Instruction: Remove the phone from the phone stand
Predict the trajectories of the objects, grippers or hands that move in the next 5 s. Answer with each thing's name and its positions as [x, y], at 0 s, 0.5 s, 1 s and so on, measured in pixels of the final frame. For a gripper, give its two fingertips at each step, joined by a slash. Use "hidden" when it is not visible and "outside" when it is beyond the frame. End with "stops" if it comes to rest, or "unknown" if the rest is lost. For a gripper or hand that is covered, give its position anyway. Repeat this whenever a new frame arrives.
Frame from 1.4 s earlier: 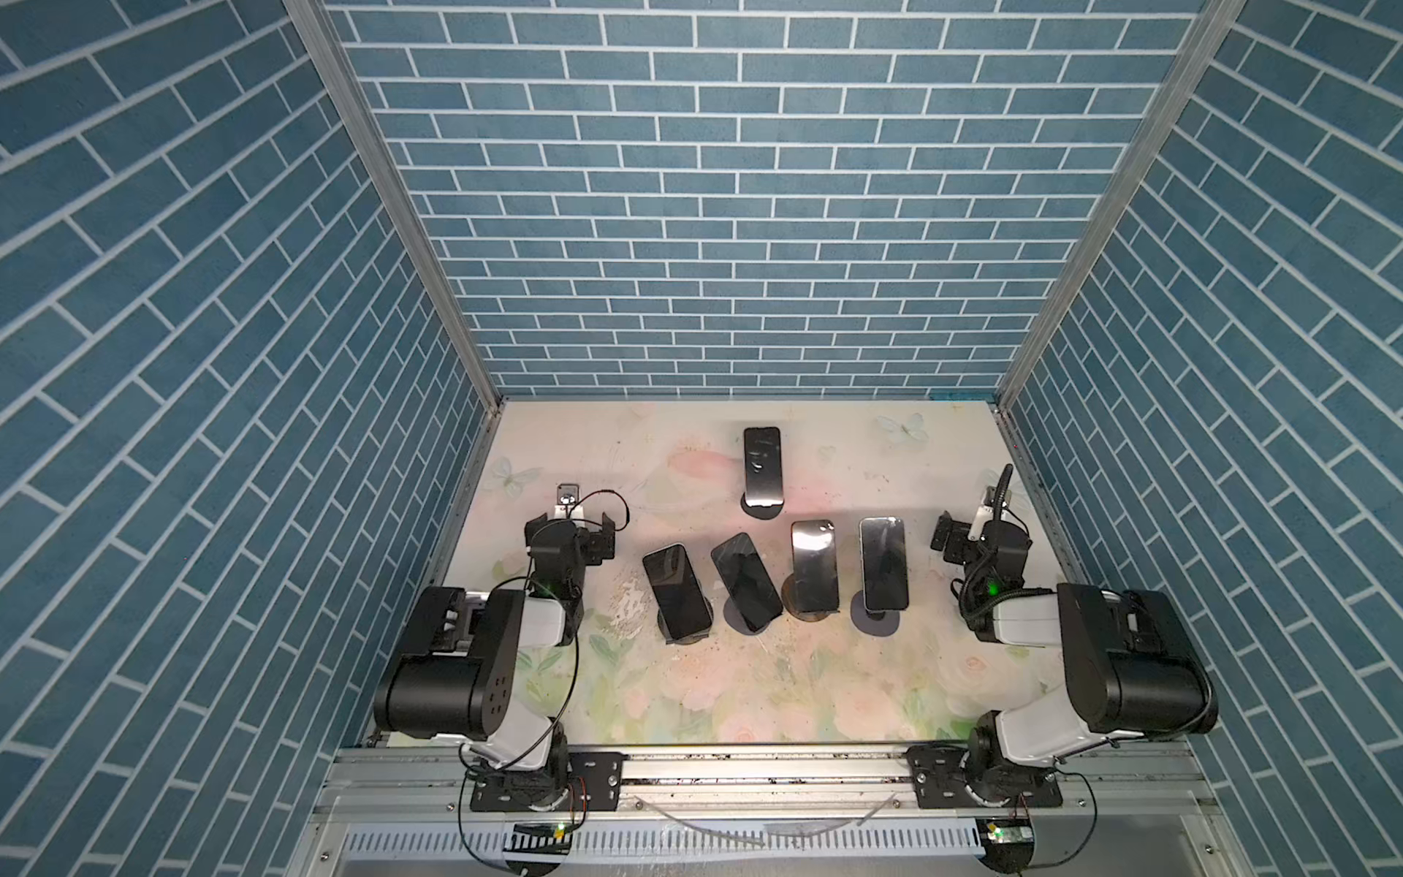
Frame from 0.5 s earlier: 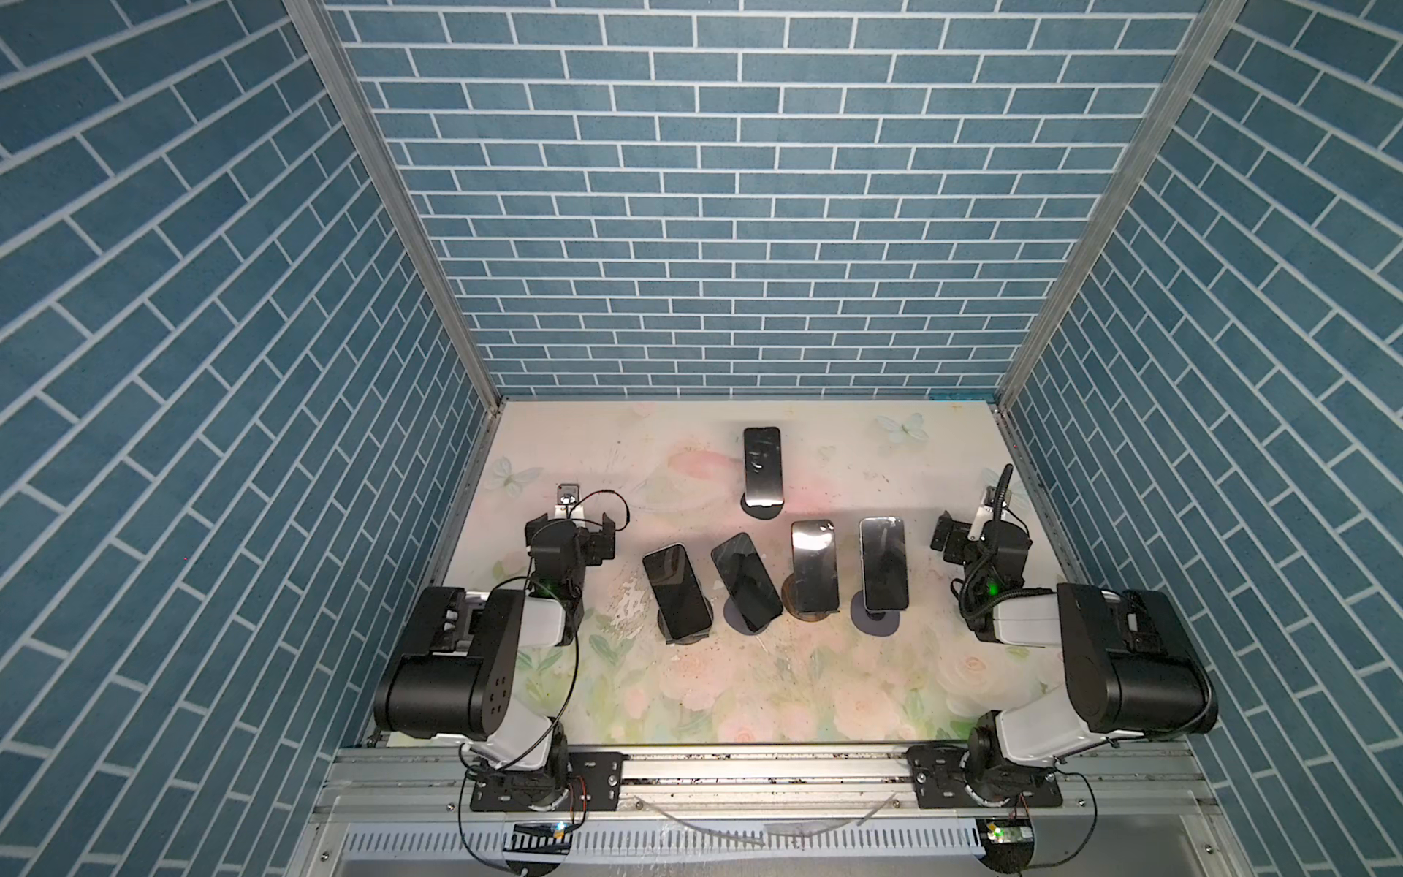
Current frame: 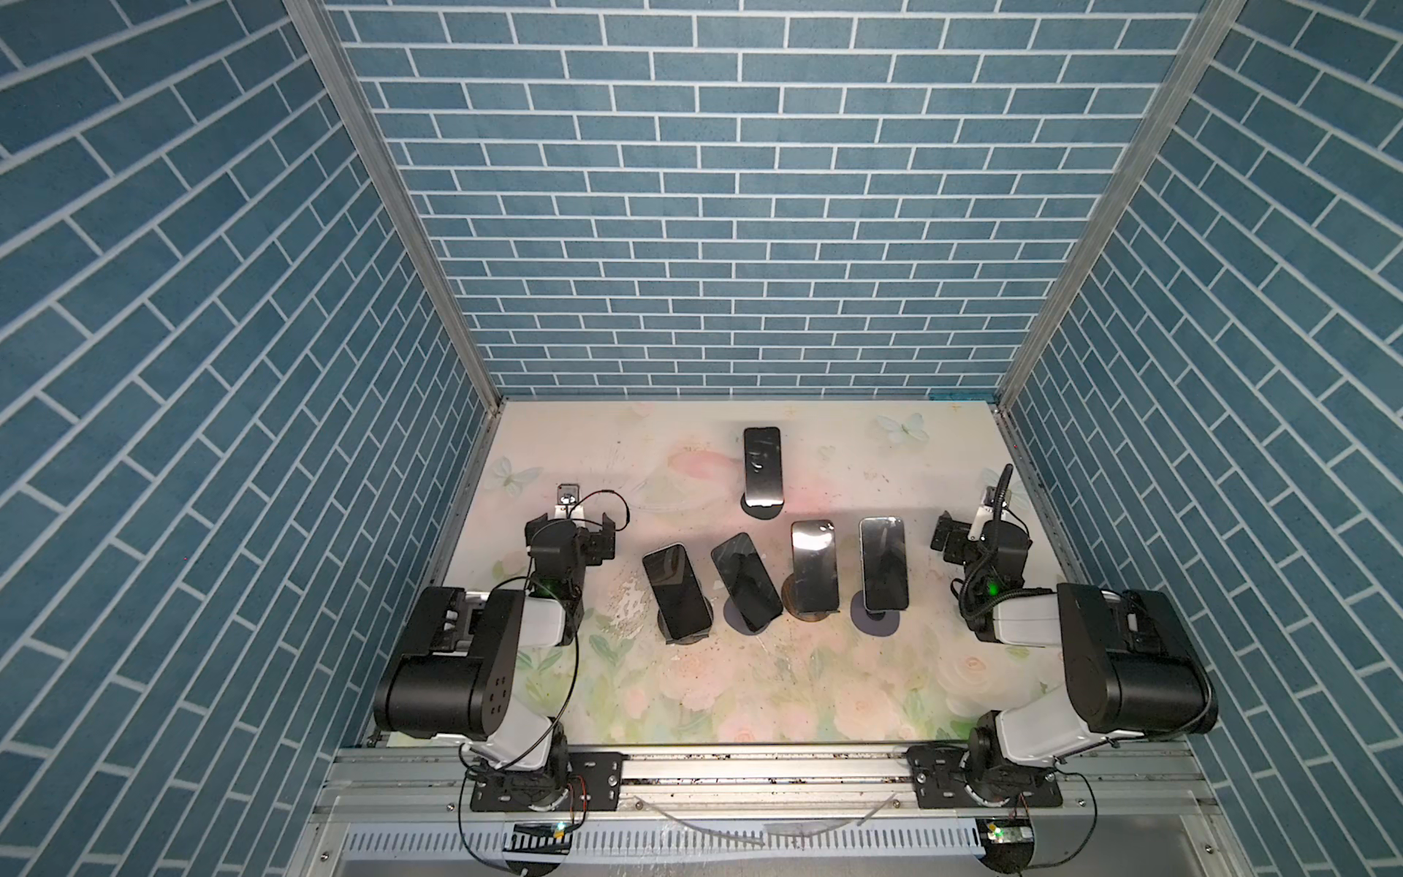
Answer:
black smartphone: [883, 563] [883, 563] [883, 563] [883, 563] [883, 563] [883, 563] [883, 563] [883, 563] [883, 563] [882, 551] [883, 521]
robot's left gripper: [549, 516]/[603, 516] [550, 515]/[604, 516] [508, 493]/[568, 479] [529, 530]/[587, 507] [572, 528]/[631, 515] [599, 522]/[657, 514] stops
robot's right gripper: [946, 514]/[1000, 526] [946, 518]/[1001, 530] [972, 480]/[1030, 501] [931, 515]/[987, 530] [898, 544]/[953, 553] [876, 555]/[932, 560] [860, 561]/[916, 561] [858, 561]/[910, 559] [859, 560]/[903, 558] [860, 560]/[901, 557] [861, 518]/[905, 516]

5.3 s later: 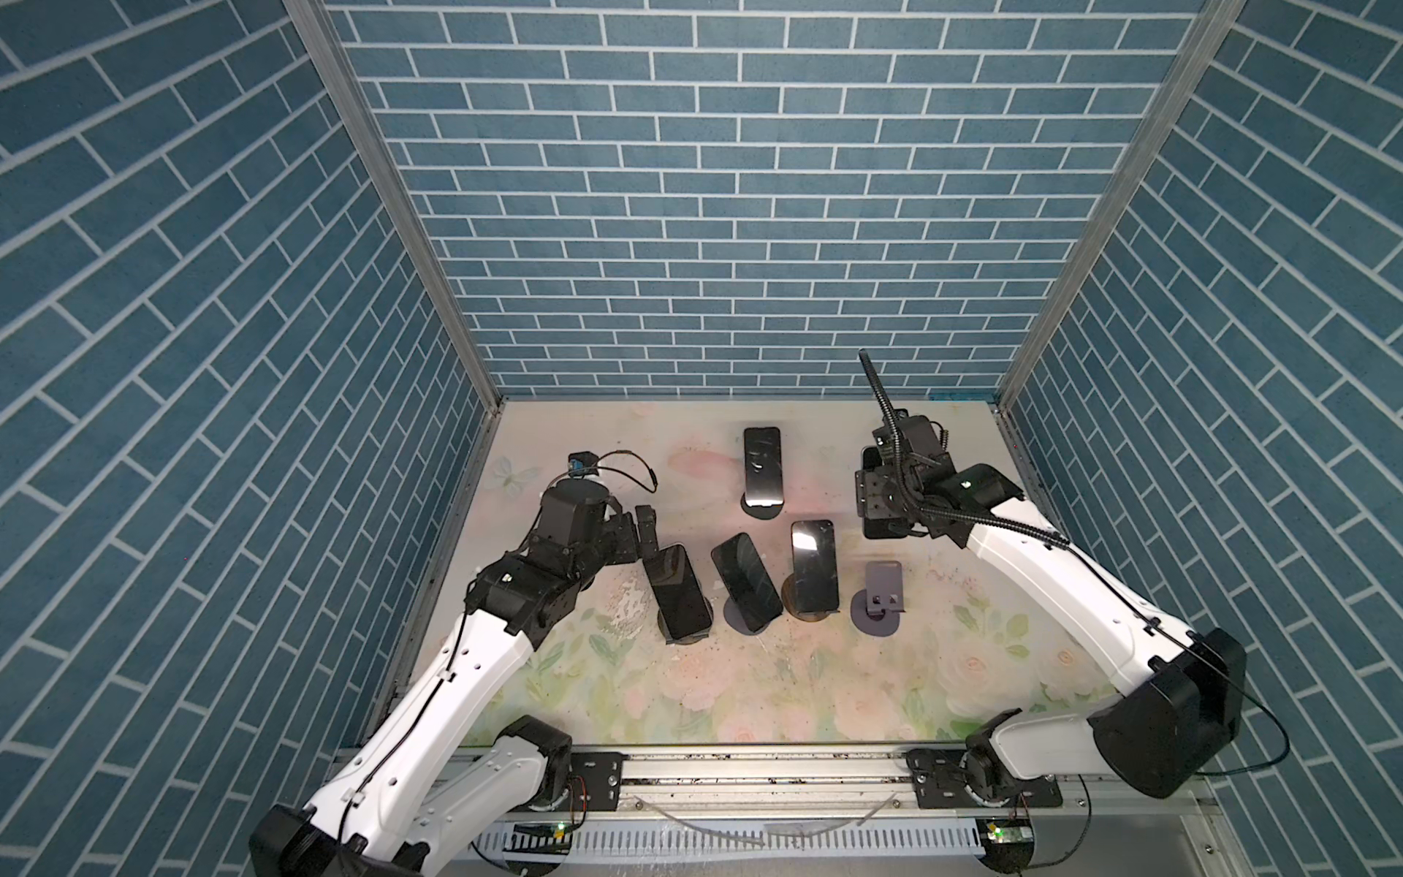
black smartphone: [886, 493] [884, 502] [869, 510] stops
robot's left gripper: [595, 521]/[654, 515] [593, 521]/[653, 514] [595, 520]/[655, 515] [591, 519]/[651, 514] [589, 521]/[649, 516] [587, 521]/[647, 516] [584, 521]/[645, 516] [585, 524]/[646, 518] [607, 527]/[665, 522] [672, 539]/[726, 545] [697, 549]/[751, 558]
robot's right gripper: [863, 488]/[907, 485] [872, 487]/[913, 488] [849, 504]/[886, 505] [839, 500]/[874, 501] [839, 509]/[874, 509] [839, 510]/[877, 510] [840, 506]/[882, 506] [852, 471]/[897, 472] [870, 492]/[918, 496] [868, 549]/[919, 551] [863, 574]/[913, 577]

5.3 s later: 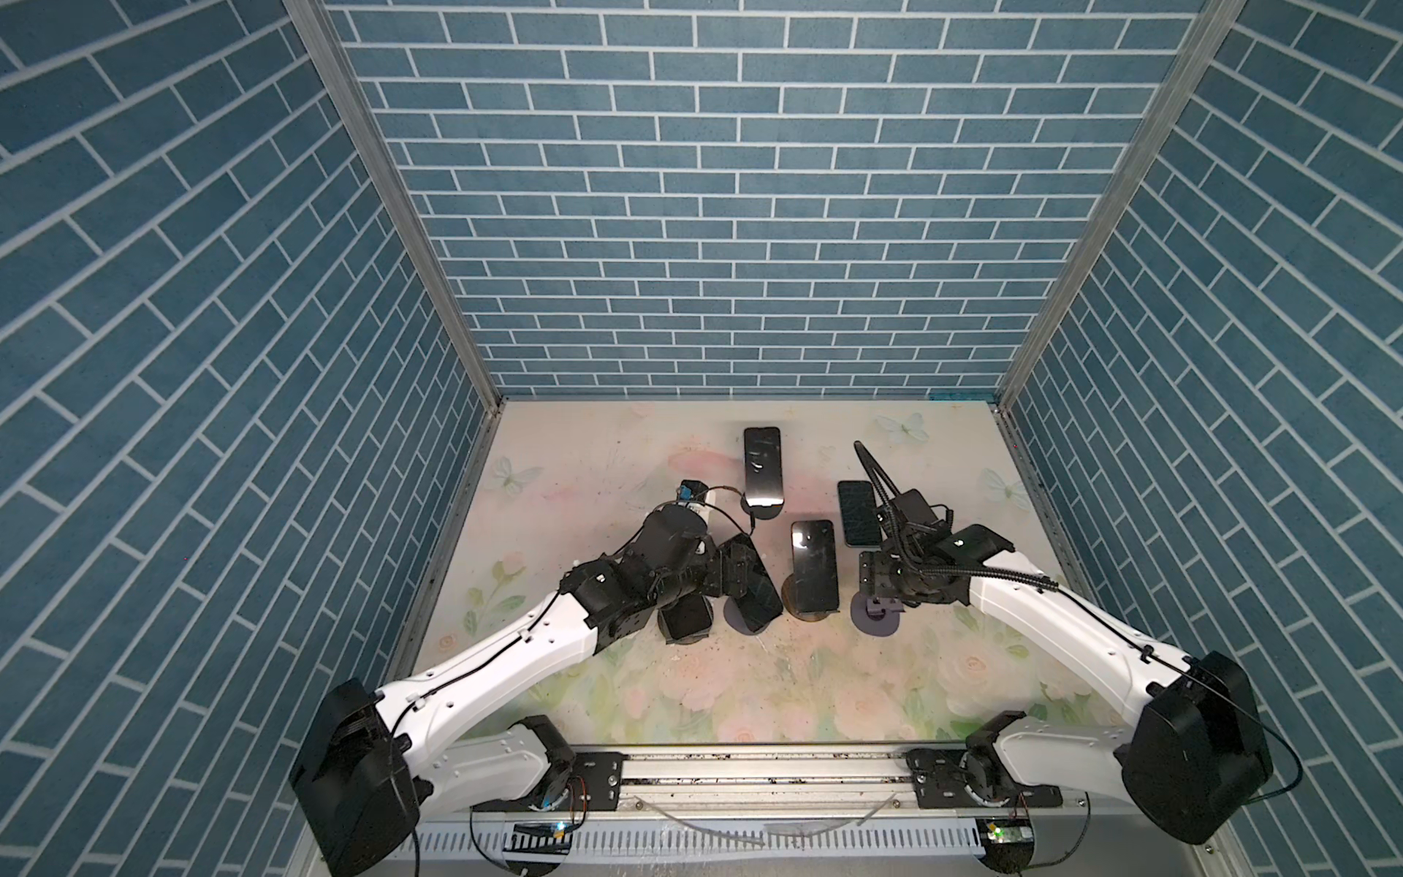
purple-grey phone stand: [879, 599] [879, 599] [881, 594] [916, 571] [930, 540] [933, 505] [930, 486] stops
robot's left gripper: [700, 549]/[754, 557] [731, 536]/[783, 548] [725, 530]/[777, 543] [699, 522]/[753, 538] [674, 523]/[731, 538] [650, 526]/[710, 537] [645, 531]/[705, 541] [637, 530]/[699, 540] [635, 534]/[697, 544] [639, 538]/[700, 549] [649, 537]/[709, 548]
robot's right gripper: [862, 581]/[912, 584] [860, 581]/[902, 585] [870, 577]/[905, 581] [904, 555]/[940, 560] [923, 509]/[957, 515] [923, 470]/[954, 476] [921, 460]/[951, 468] [916, 467]/[946, 476] [911, 465]/[956, 477] [917, 453]/[965, 465] [882, 488]/[932, 494]

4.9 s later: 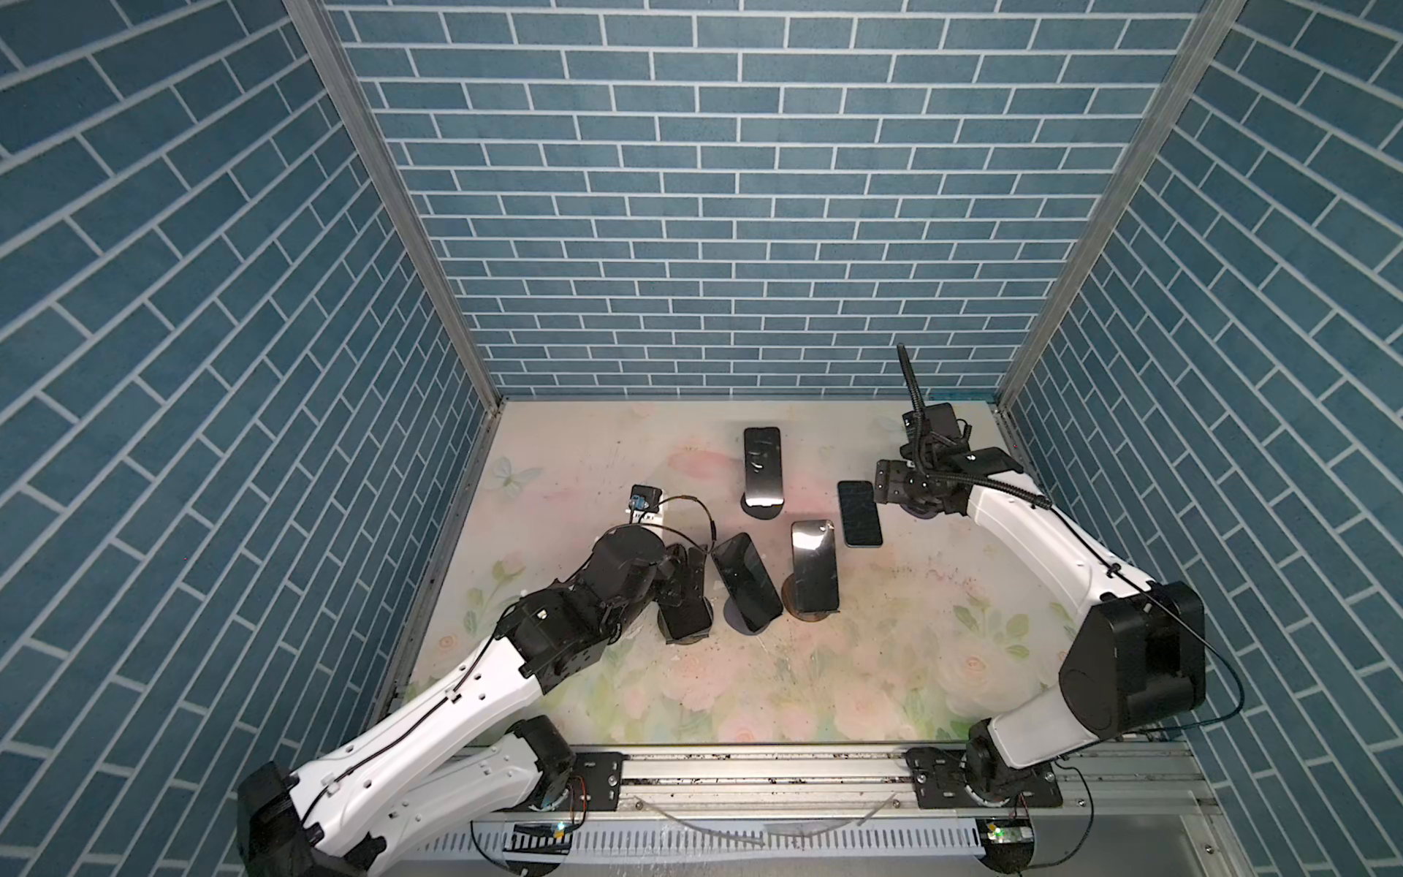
black smartphone: [813, 566] [813, 566] [813, 566] [813, 566] [813, 566] [815, 566] [817, 562] [854, 533] [885, 567] [884, 583] [877, 591]
robot's left gripper: [646, 538]/[706, 549] [659, 533]/[718, 544] [671, 523]/[729, 535] stops
robot's right gripper: [881, 485]/[930, 490] [871, 496]/[920, 500] [833, 516]/[881, 516] [808, 537]/[857, 532] [790, 552]/[841, 544] [790, 566]/[836, 559] [792, 565]/[832, 559] [822, 524]/[864, 522] [867, 564]/[909, 565] [858, 585]/[898, 586] [853, 590]/[892, 590]

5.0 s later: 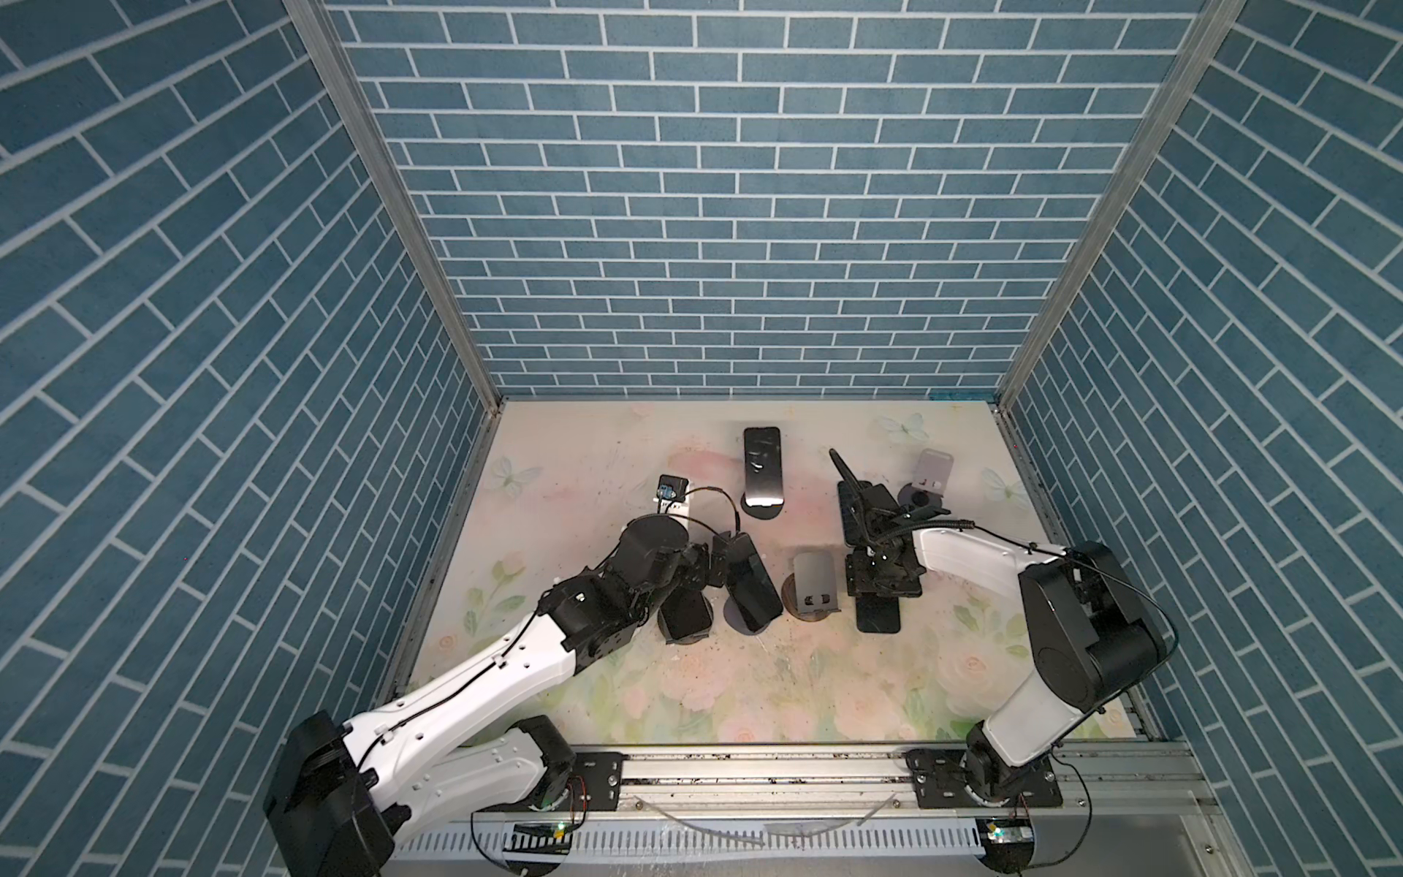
grey phone stand with brown base: [811, 583] [811, 583] [811, 583] [811, 583] [811, 583] [811, 583] [811, 583] [811, 583] [811, 581] [809, 574] [822, 548]
robot's right gripper: [853, 590]/[892, 590] [851, 588]/[890, 588] [852, 587]/[892, 587] [854, 592]/[894, 591] [857, 599]/[899, 595] [856, 589]/[899, 586] [833, 551]/[879, 546] [797, 553]/[845, 545] [786, 568]/[830, 560] [788, 567]/[825, 560] [803, 534]/[841, 528]

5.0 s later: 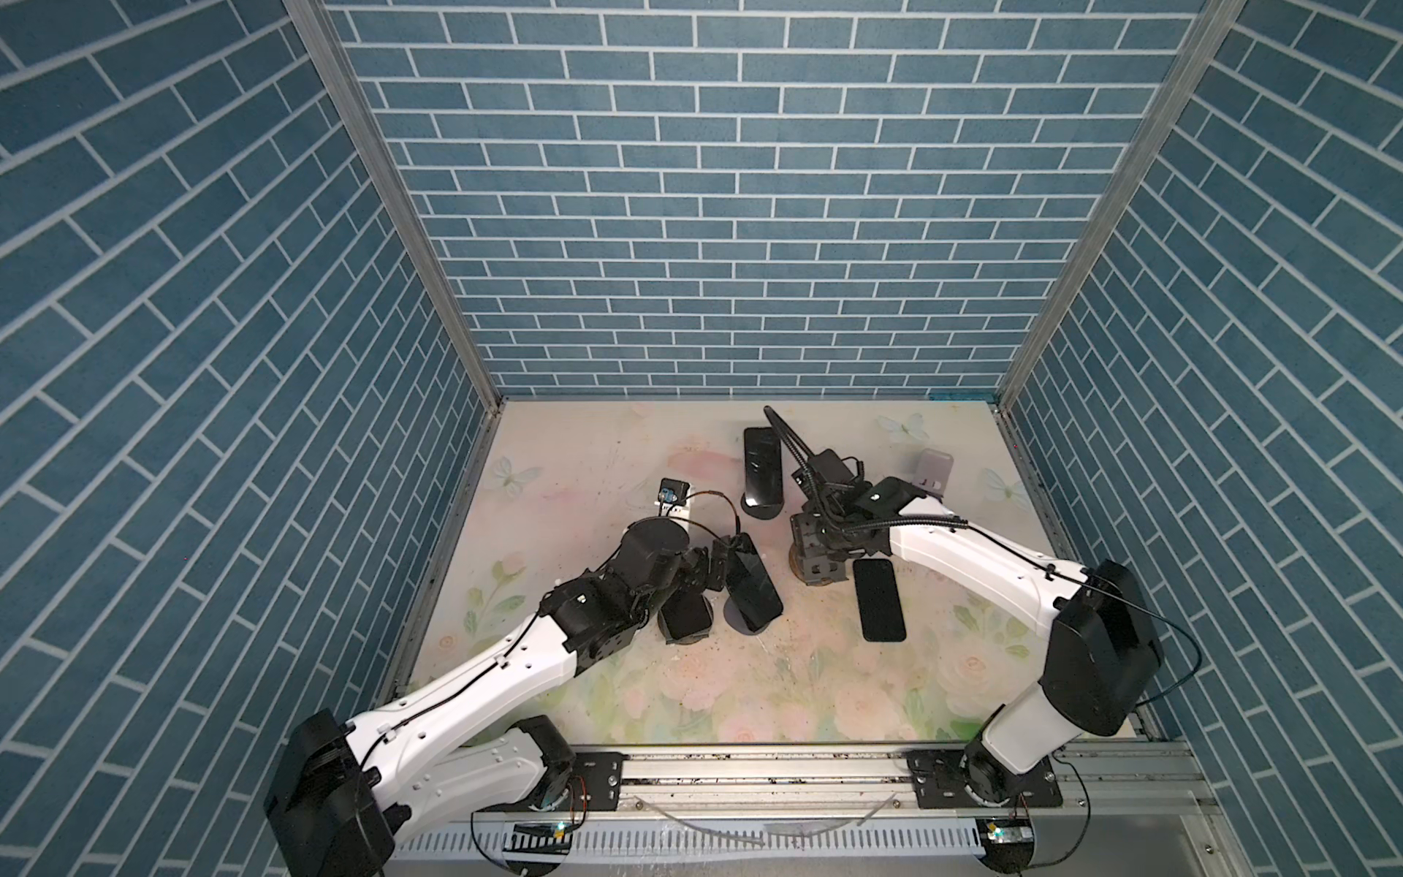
grey phone stand with brown base: [818, 548] [881, 546] [945, 544] stops
robot's left gripper: [671, 526]/[729, 540] [670, 527]/[728, 541] [669, 528]/[727, 542] [667, 530]/[725, 543] [669, 531]/[726, 544] [671, 529]/[728, 544] [671, 530]/[728, 544] [645, 533]/[706, 535] [618, 564]/[681, 553] [630, 569]/[690, 557] [633, 562]/[690, 547]
robot's right gripper: [800, 538]/[837, 531] [892, 508]/[932, 513] [927, 524]/[967, 533] [926, 529]/[964, 539] [920, 529]/[967, 541] [925, 523]/[974, 536] [929, 512]/[979, 527] [925, 514]/[975, 528] [924, 523]/[973, 537] stops

